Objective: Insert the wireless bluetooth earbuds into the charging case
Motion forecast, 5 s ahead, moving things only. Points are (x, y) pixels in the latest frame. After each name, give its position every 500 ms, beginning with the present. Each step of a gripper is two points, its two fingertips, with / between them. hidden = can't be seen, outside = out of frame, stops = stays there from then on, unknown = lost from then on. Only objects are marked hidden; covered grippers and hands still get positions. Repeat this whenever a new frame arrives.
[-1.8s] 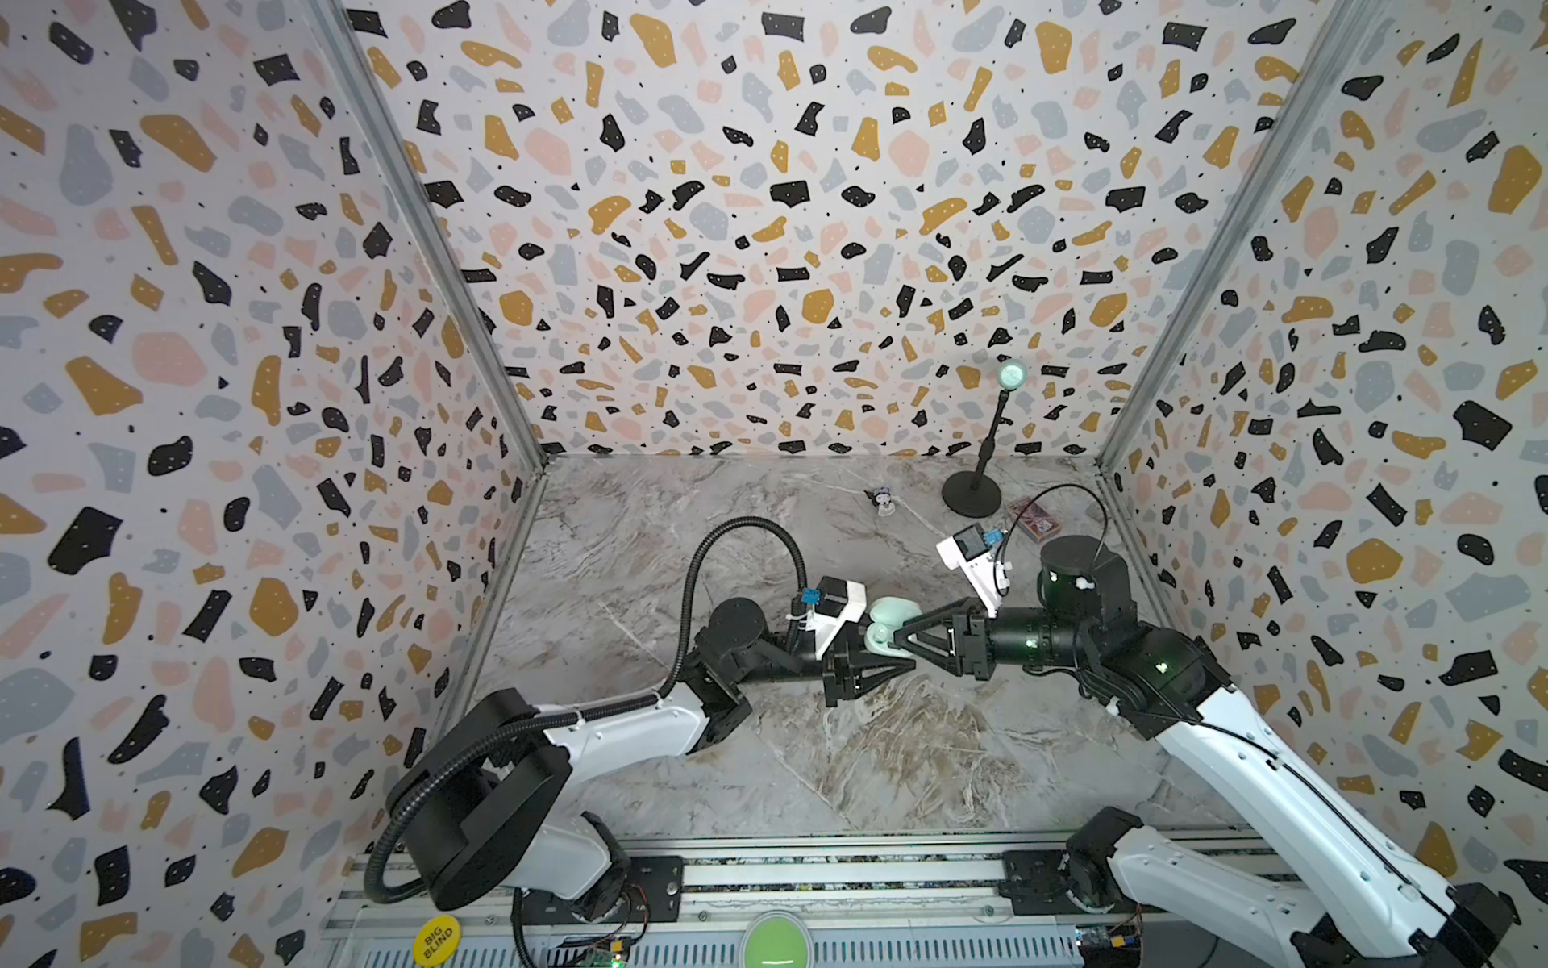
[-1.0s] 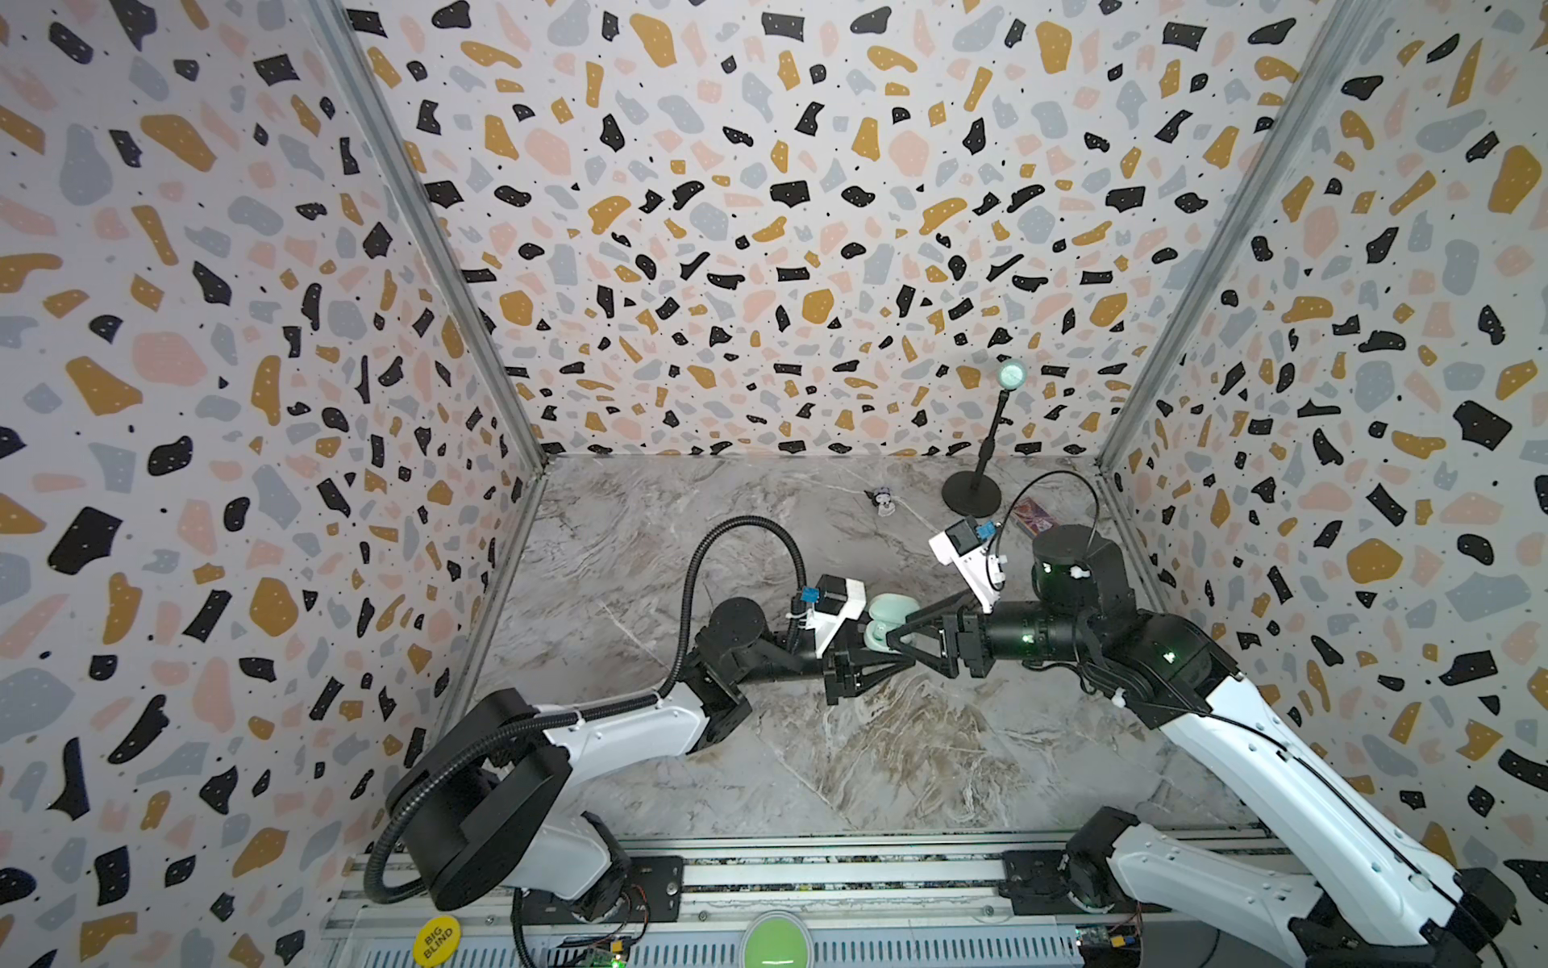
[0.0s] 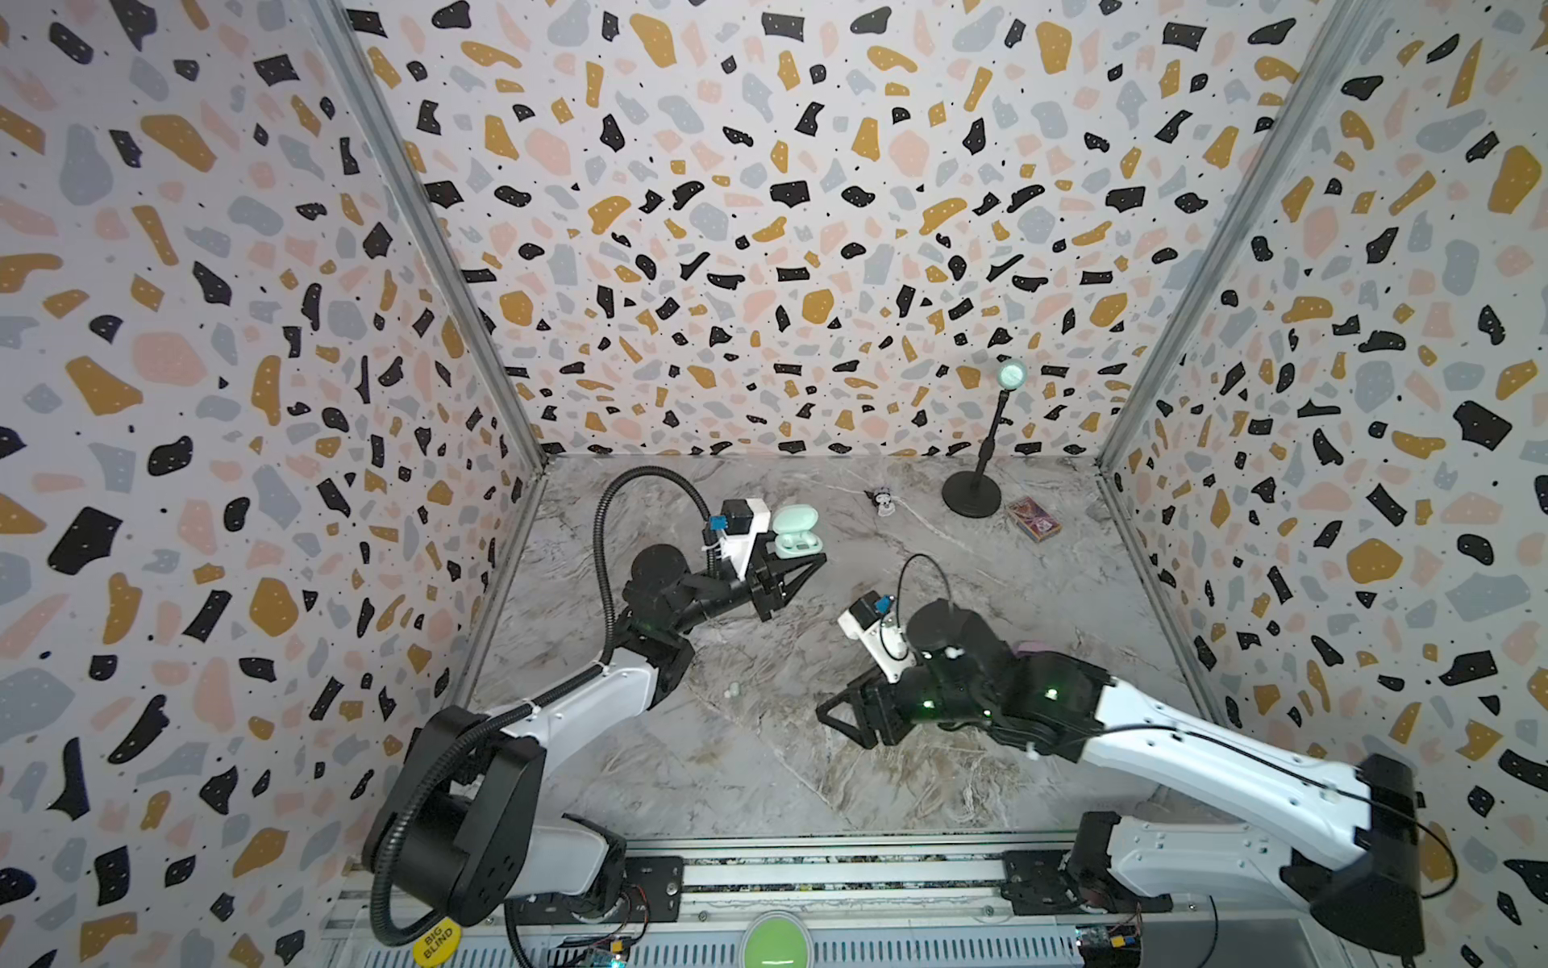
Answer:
mint green charging case: (796, 530) (759, 511) (749, 503) (746, 499) (745, 499) (745, 499) (745, 499) (749, 502) stops
robot's left gripper: (810, 536)/(823, 555) (773, 516)/(788, 531) (759, 506)/(775, 520) (758, 504)/(773, 518) (759, 504)/(774, 518) (760, 503)/(774, 517) (760, 505)/(775, 519) (763, 507)/(777, 521) (773, 517)/(787, 531) stops
robot's right gripper: (818, 715)/(848, 692) (744, 726)/(780, 703) (710, 699)/(745, 676) (733, 681)/(763, 664) (790, 656)/(822, 643) (782, 653)/(814, 642) (766, 654)/(798, 641) (823, 637)/(857, 628) (830, 626)/(864, 621) (811, 633)/(846, 625) (816, 625)/(849, 616)

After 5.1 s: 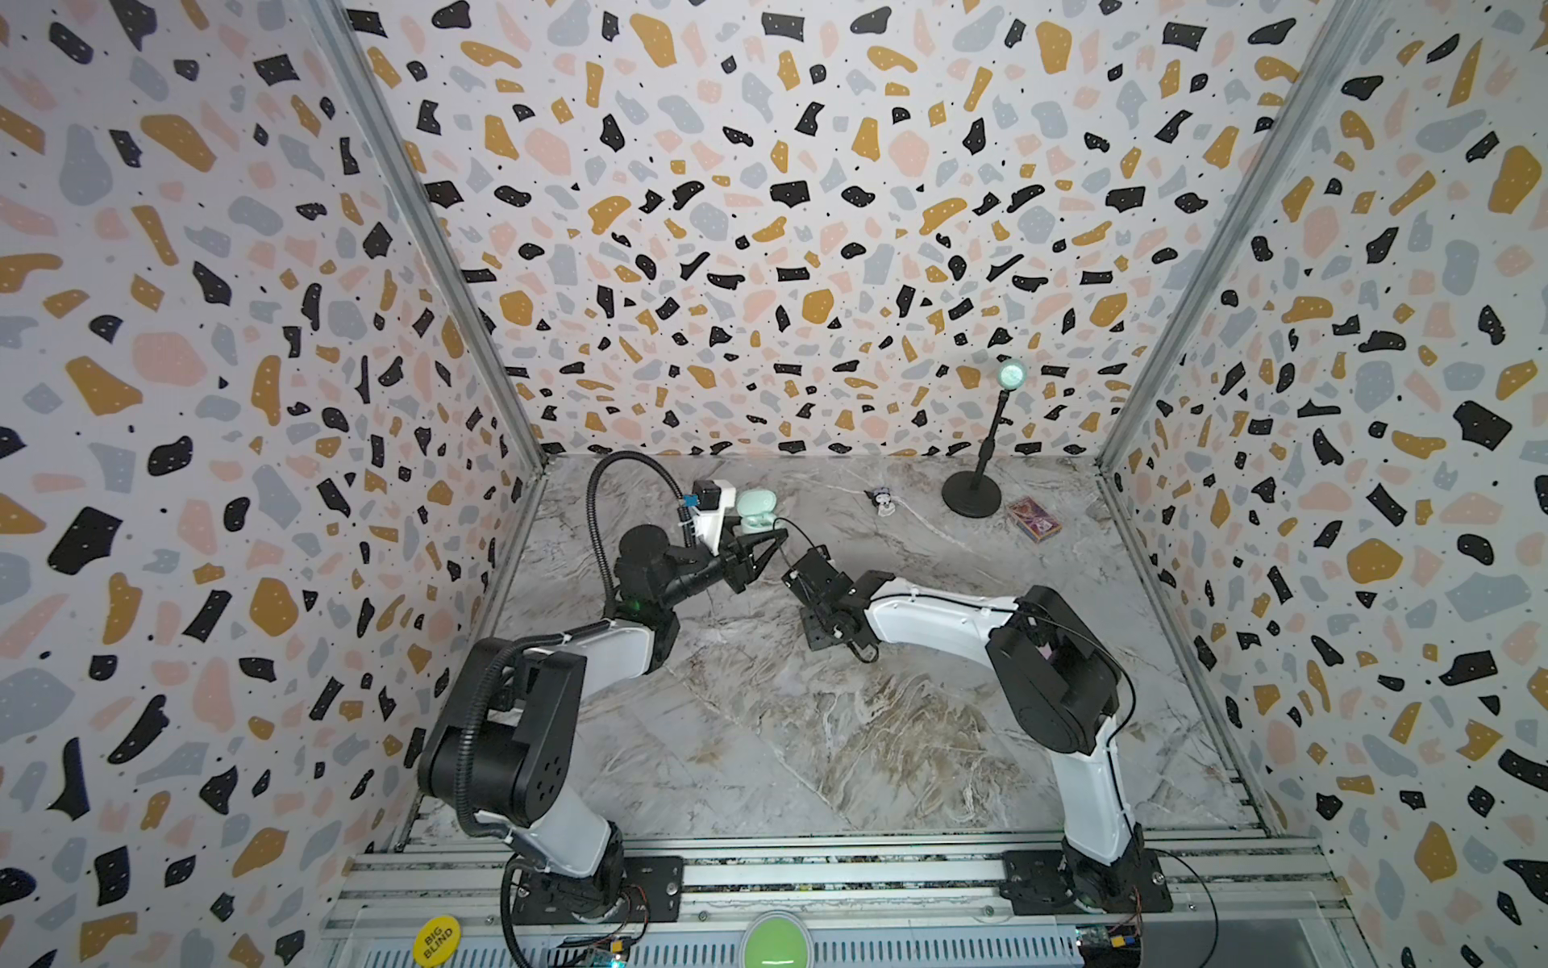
robot's right gripper: (815, 626)/(849, 616) (818, 629)/(850, 619) (836, 622)/(869, 613) (839, 623)/(873, 615) (840, 638)/(873, 628) (856, 632)/(889, 623) (865, 630)/(898, 621) (871, 628)/(904, 620) (873, 625)/(906, 617) (863, 614)/(896, 606) (851, 589)/(879, 587)

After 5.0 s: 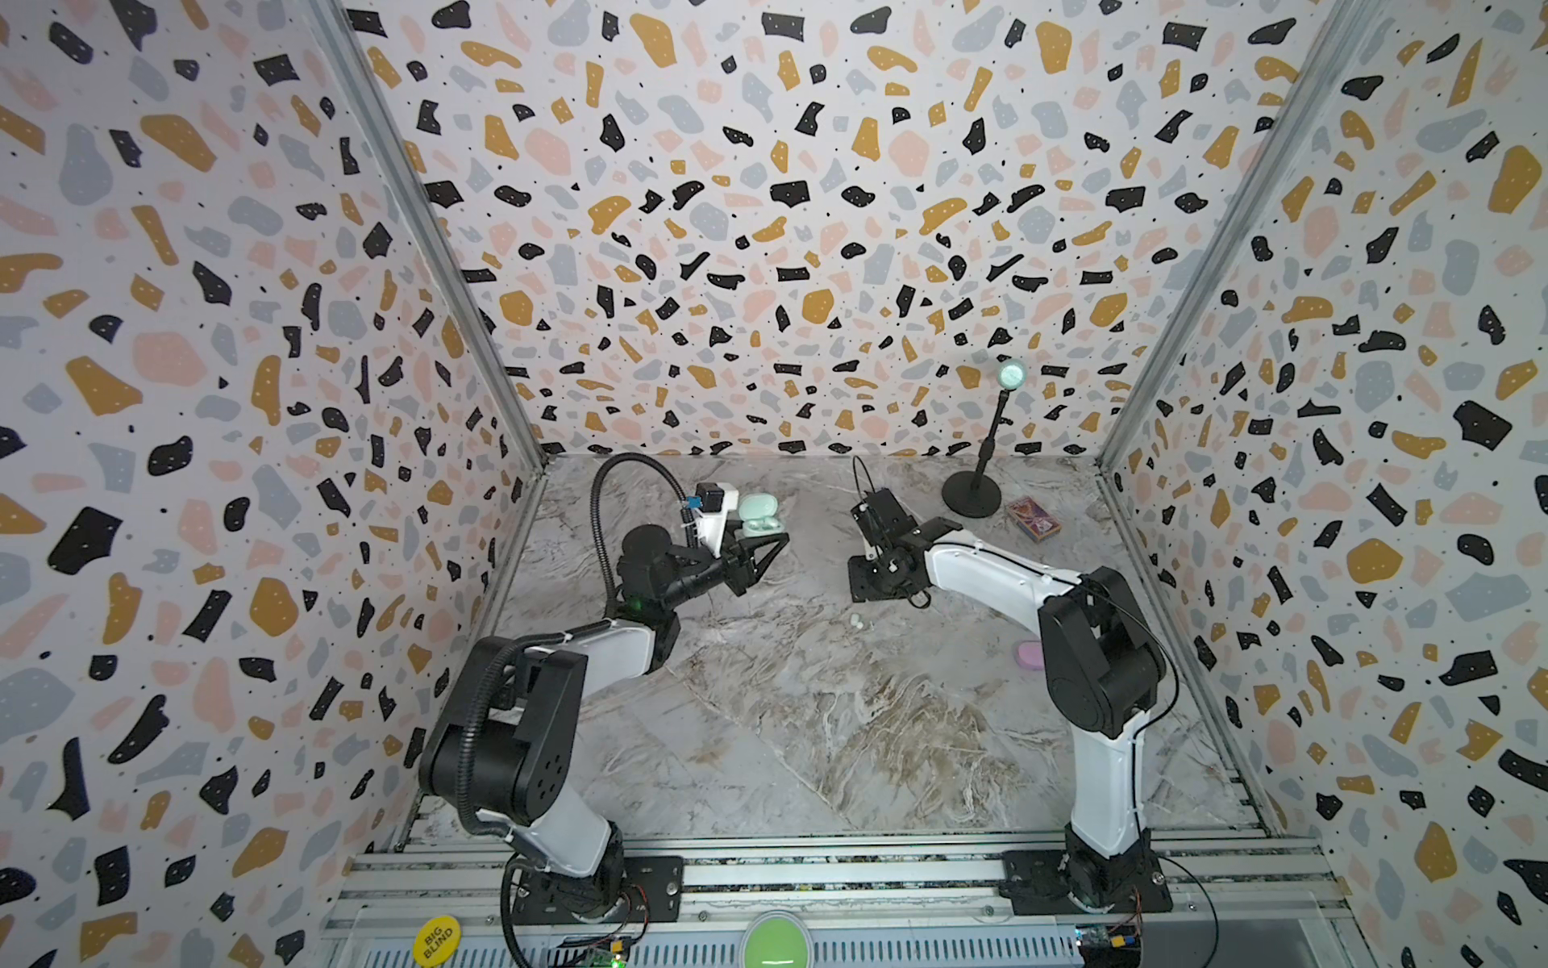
mint green charging case: (759, 513) (765, 516) (767, 518) (767, 518) (767, 518) (767, 518) (778, 526) (811, 541) (848, 559) (885, 576) (888, 576)
robot's left gripper: (775, 526)/(789, 539) (783, 530)/(796, 543) (783, 531)/(796, 544) (783, 531)/(796, 544) (783, 532)/(796, 545) (783, 532)/(796, 545) (790, 538)/(803, 551) (821, 556)/(833, 572) (869, 578)/(880, 599) (900, 582)/(909, 607) (907, 583)/(915, 609)
robot's right gripper: (851, 589)/(879, 587) (847, 617)/(866, 615) (847, 616)/(858, 615) (849, 616)/(856, 615) (848, 621)/(861, 619) (851, 626)/(861, 624) (854, 630)/(861, 628) (884, 611)/(892, 611) (916, 578)/(923, 578) (903, 567)/(908, 568) (878, 568)/(883, 569)

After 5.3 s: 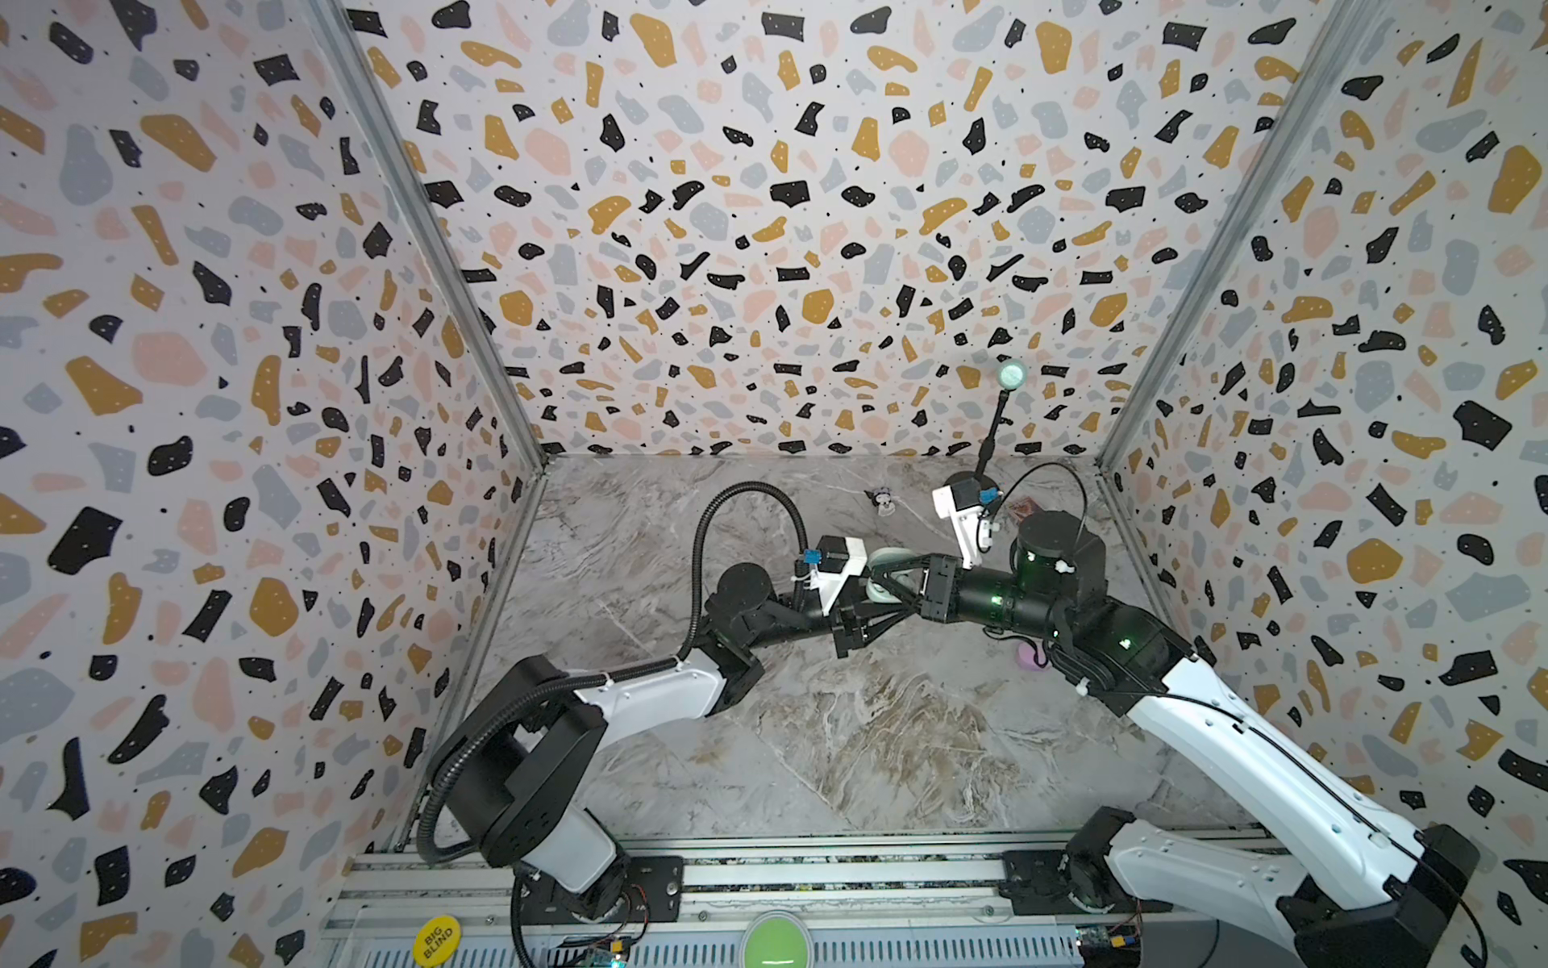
robot's left gripper: (909, 581)/(917, 607) (908, 578)/(916, 605) (907, 578)/(916, 605) (907, 574)/(916, 601) (906, 574)/(916, 602) (904, 574)/(914, 602) (904, 578)/(913, 606) (904, 578)/(913, 606) (903, 578)/(913, 605) (901, 575)/(913, 605) (850, 573)/(889, 625)
robot's right gripper: (873, 572)/(877, 572) (872, 572)/(877, 572) (875, 572)/(886, 574) (874, 577)/(887, 578) (880, 551)/(898, 551) (882, 526)/(901, 528) (885, 573)/(905, 573) (865, 578)/(912, 578) (862, 581)/(901, 582) (863, 581)/(898, 582) (923, 606)/(959, 611)

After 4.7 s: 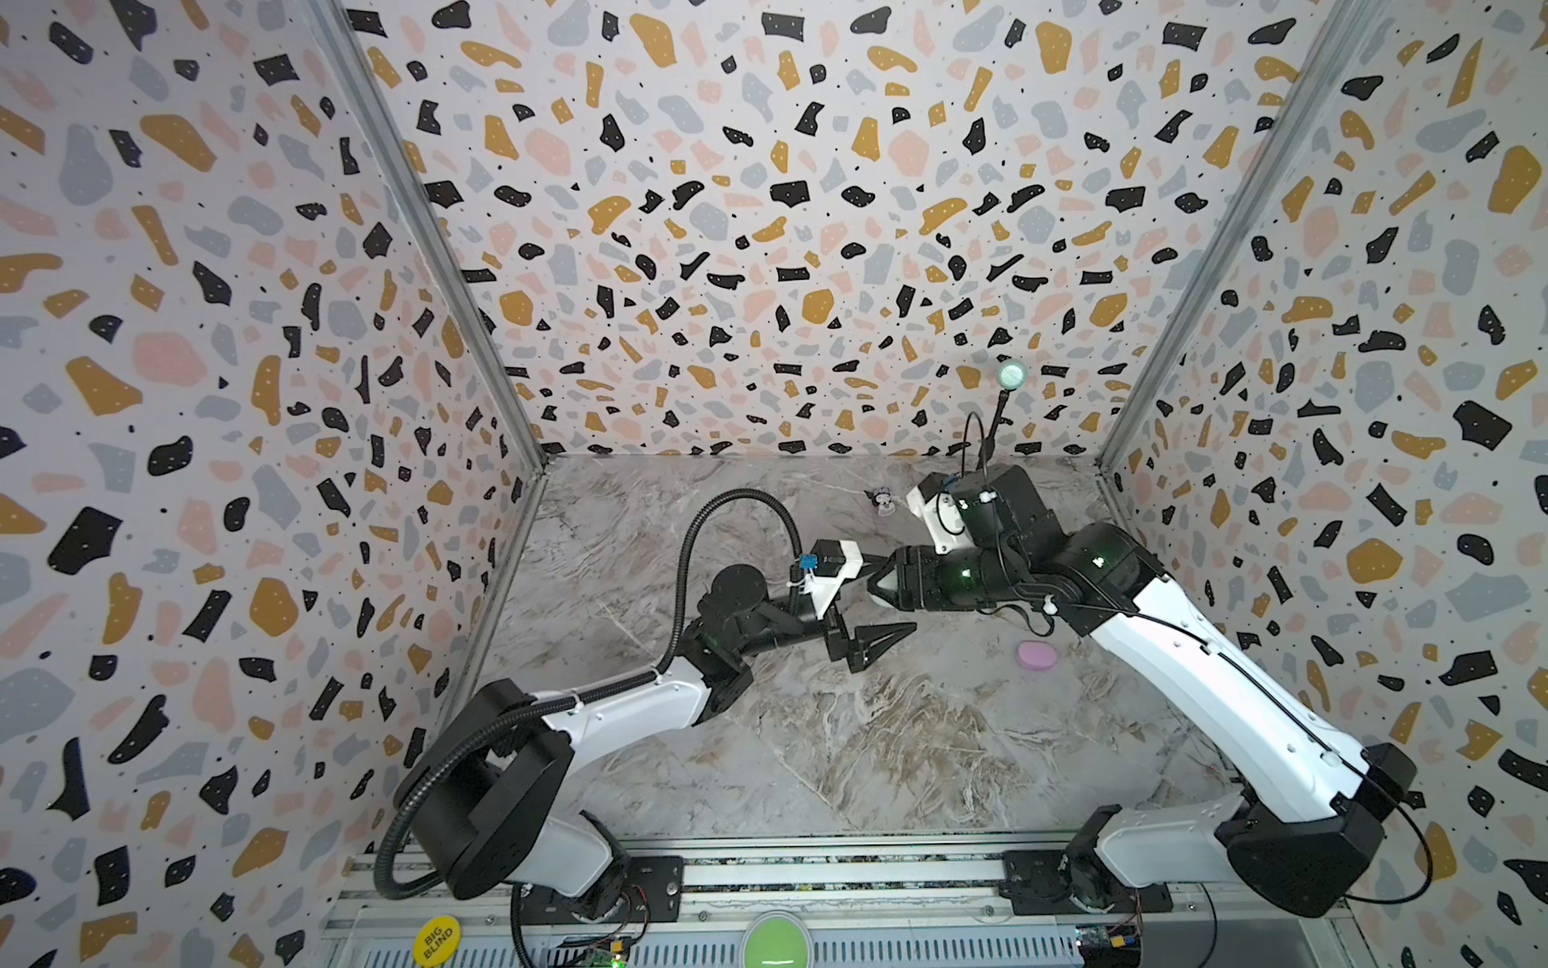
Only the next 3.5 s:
mint green charging case: (888, 583) hidden hidden hidden hidden (977, 678) stops
robot's left gripper: (888, 562)/(914, 625) (818, 586)/(864, 631) (776, 589)/(830, 621) (750, 584)/(807, 609) (706, 567)/(769, 583) (597, 582)/(667, 577) (569, 615)/(637, 602) (572, 623)/(638, 609)
robot's right gripper: (871, 584)/(906, 585) (949, 642)/(985, 650) (962, 677)/(998, 683) (958, 674)/(995, 681) (949, 652)/(1007, 661) (968, 594)/(1030, 595) (994, 613)/(1055, 610) (1002, 602)/(1063, 602)

